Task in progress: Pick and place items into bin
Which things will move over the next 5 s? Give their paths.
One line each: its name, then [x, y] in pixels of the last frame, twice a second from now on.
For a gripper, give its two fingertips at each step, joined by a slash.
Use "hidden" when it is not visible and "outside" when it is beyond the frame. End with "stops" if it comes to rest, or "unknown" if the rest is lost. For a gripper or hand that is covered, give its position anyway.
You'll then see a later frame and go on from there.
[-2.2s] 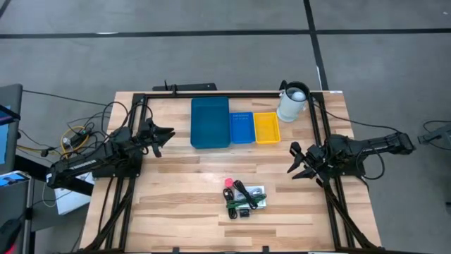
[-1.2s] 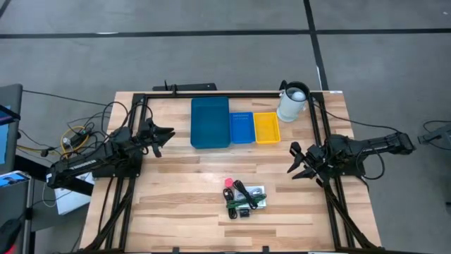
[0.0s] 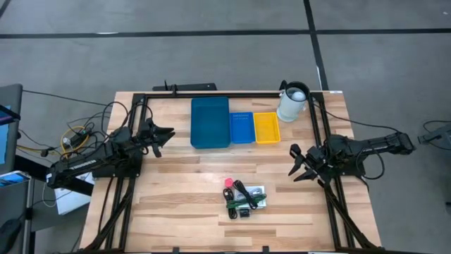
robot's left gripper: [175, 130]/[176, 133] [175, 129]/[176, 132] [175, 129]/[176, 132] [175, 129]/[176, 132] [174, 129]/[176, 132] [174, 131]/[175, 134] [165, 143]/[164, 147] [190, 146]/[190, 147] [217, 147]/[216, 151] [233, 160]/[230, 168] [235, 174]/[230, 181]
robot's right gripper: [293, 180]/[289, 176] [292, 179]/[288, 174] [297, 176]/[293, 171] [296, 168]/[292, 161] [289, 162]/[286, 156] stops

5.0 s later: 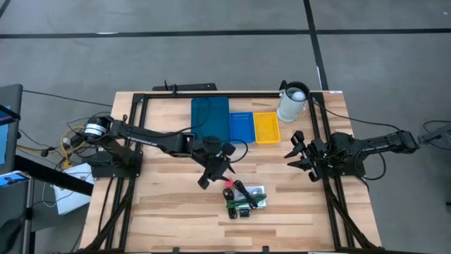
robot's left gripper: [235, 174]/[230, 181] [241, 173]/[237, 180] [241, 173]/[237, 180] [241, 170]/[237, 178] [243, 182]/[239, 188] [245, 188]/[240, 194] [244, 189]/[239, 194] [244, 189]/[239, 194] [245, 185]/[240, 191] [246, 187]/[241, 193] [247, 189]/[242, 195]

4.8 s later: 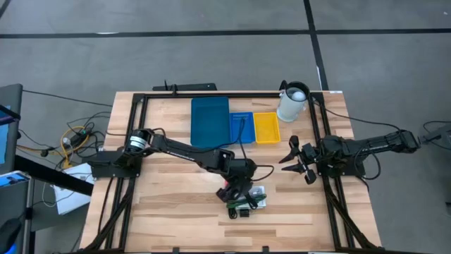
black bundled cable: [245, 195] [245, 195] [245, 195] [246, 194] [246, 193] [247, 192] [253, 174] [259, 149] [258, 117] [253, 116] [248, 122]
robot's left gripper: [248, 188]/[243, 194] [247, 189]/[242, 195] [245, 192]/[240, 197] [246, 191]/[242, 196] [245, 192]/[244, 194] [245, 192]/[244, 193] [253, 179]/[252, 180] [258, 149]/[257, 150] [257, 113]/[257, 114] [249, 117]/[250, 118] [245, 121]/[246, 122]

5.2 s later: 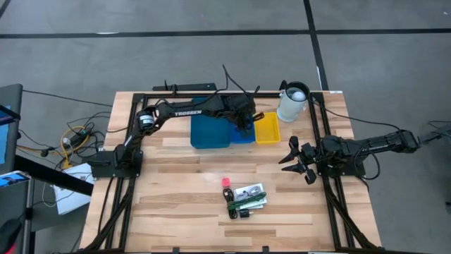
robot's left gripper: [248, 122]/[249, 124] [246, 125]/[246, 127] [245, 123]/[247, 126] [246, 124]/[248, 128] [236, 118]/[237, 123] [219, 114]/[220, 120] [201, 125]/[202, 130] [201, 131]/[202, 136] stops
robot's right gripper: [281, 169]/[279, 163] [281, 169]/[279, 163] [281, 169]/[279, 163] [281, 169]/[279, 163] [281, 169]/[279, 163] [281, 169]/[279, 163] [281, 168]/[279, 162] [283, 163]/[280, 157] [277, 161]/[276, 157] [279, 180]/[277, 176] [272, 186]/[271, 182]

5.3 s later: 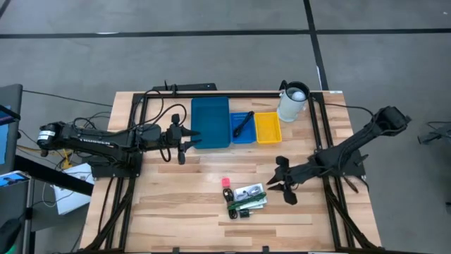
green bundled cable: [247, 201] [247, 201] [247, 201] [247, 201] [247, 201] [247, 201] [247, 200] [246, 200] [244, 190] [241, 181] [239, 172]
robot's right gripper: [268, 189]/[267, 185] [264, 198]/[263, 190] [267, 197]/[265, 188] [264, 198]/[263, 191] [264, 197]/[263, 192] [264, 197]/[264, 193] [264, 196]/[264, 194] [264, 195]/[264, 195] [264, 195]/[264, 195] [262, 194]/[262, 194] [258, 170]/[258, 170]

